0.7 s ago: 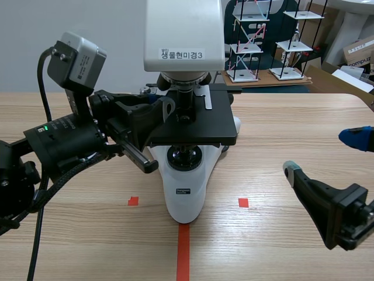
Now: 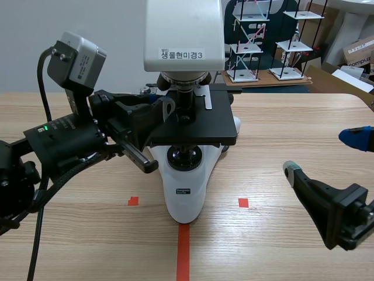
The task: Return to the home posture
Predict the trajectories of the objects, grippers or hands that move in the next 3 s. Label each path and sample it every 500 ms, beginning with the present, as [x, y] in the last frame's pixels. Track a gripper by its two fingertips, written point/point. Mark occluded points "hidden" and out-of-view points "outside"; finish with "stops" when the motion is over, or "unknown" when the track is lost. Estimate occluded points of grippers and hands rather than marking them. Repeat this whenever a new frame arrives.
robot's left gripper: [172, 101]/[172, 101] [166, 111]/[166, 111] [106, 137]/[106, 137] [35, 181]/[56, 201] outside/[39, 206] outside/[39, 203] outside/[39, 203]

